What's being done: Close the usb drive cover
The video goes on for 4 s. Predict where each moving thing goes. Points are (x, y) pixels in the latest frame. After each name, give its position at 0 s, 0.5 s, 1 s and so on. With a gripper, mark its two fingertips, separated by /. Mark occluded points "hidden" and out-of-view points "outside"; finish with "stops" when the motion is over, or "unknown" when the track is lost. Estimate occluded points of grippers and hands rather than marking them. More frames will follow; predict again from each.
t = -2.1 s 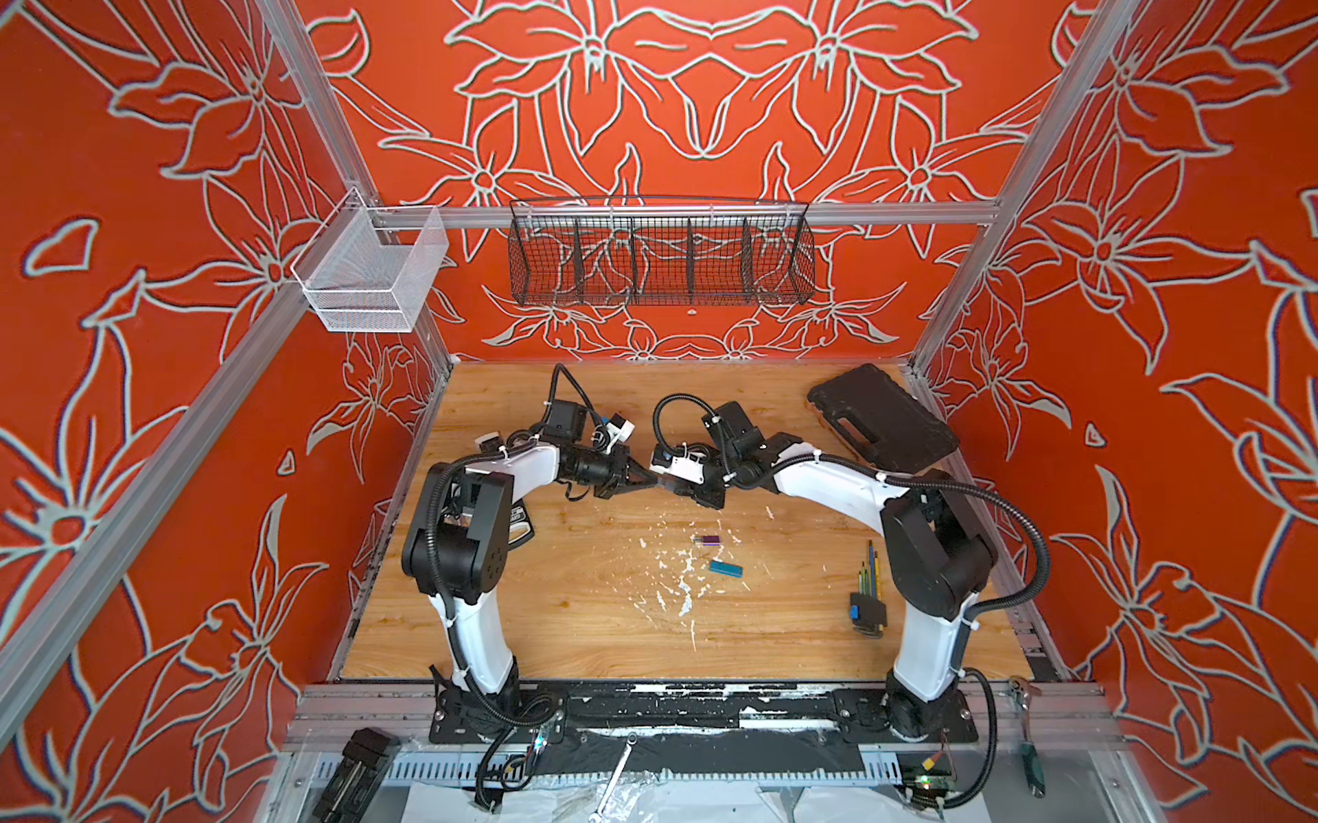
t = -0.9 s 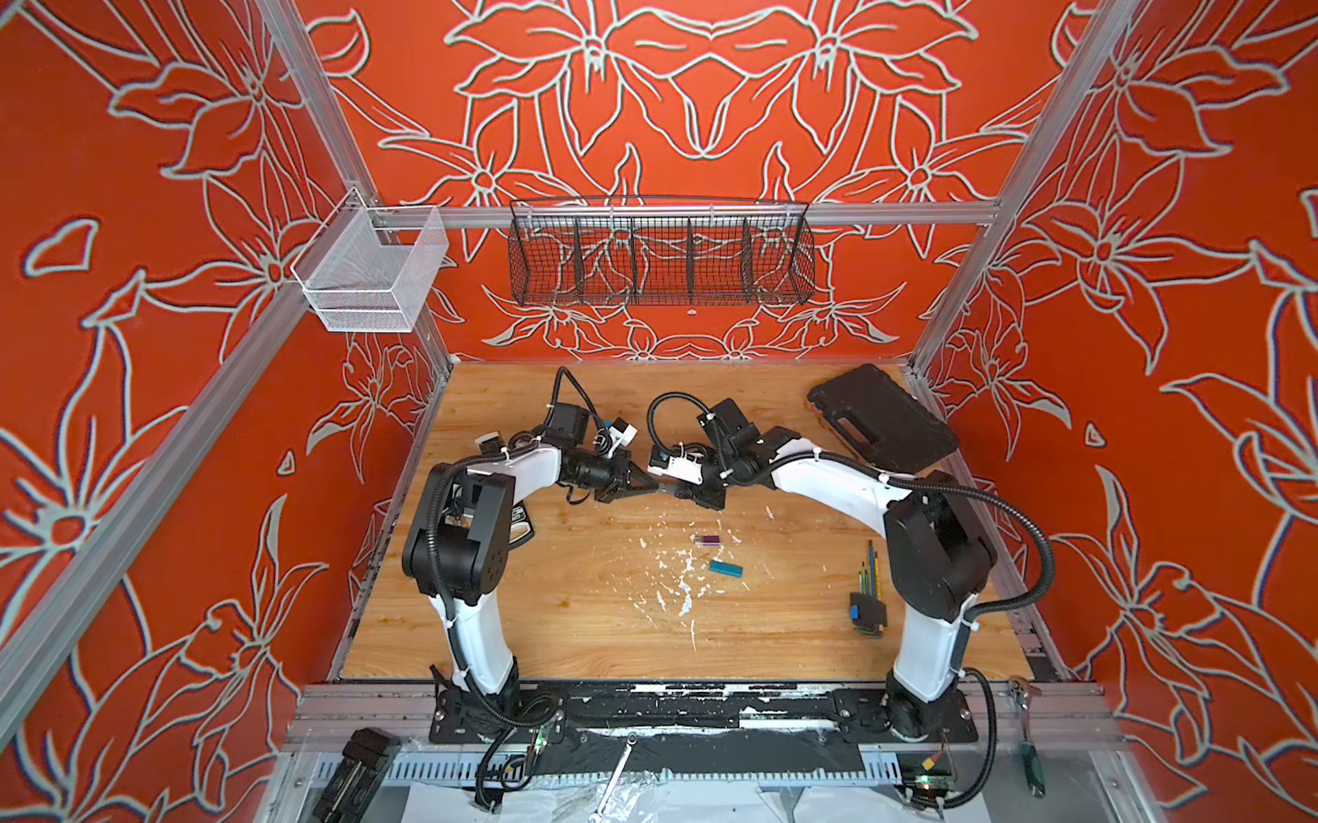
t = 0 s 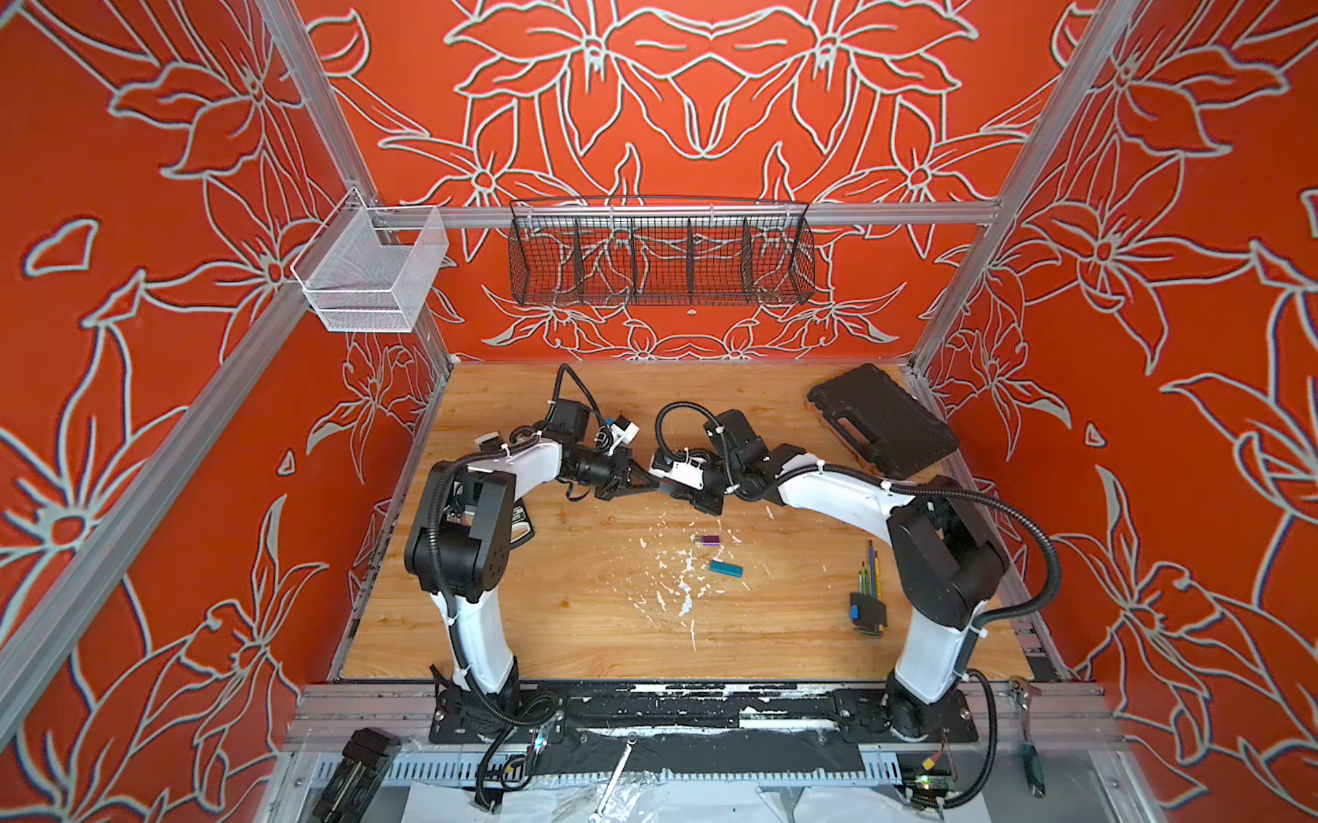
blue-grey USB drive: (665, 486) (665, 483) (676, 483) (692, 493) (703, 510) (709, 517) stops
left gripper: (659, 481)/(659, 488) (663, 479)/(662, 486) (661, 466)/(655, 476) (643, 457)/(637, 466) (618, 459)/(615, 465) (593, 457)/(590, 465) (554, 475)/(557, 494) (552, 491)/(556, 513) (562, 500)/(564, 521)
right gripper: (669, 484)/(669, 492) (668, 481)/(668, 489) (680, 479)/(680, 488) (697, 489)/(697, 497) (706, 506)/(706, 514) (710, 504)/(708, 512) (751, 472)/(758, 494) (794, 480)/(798, 505) (820, 498)/(818, 521)

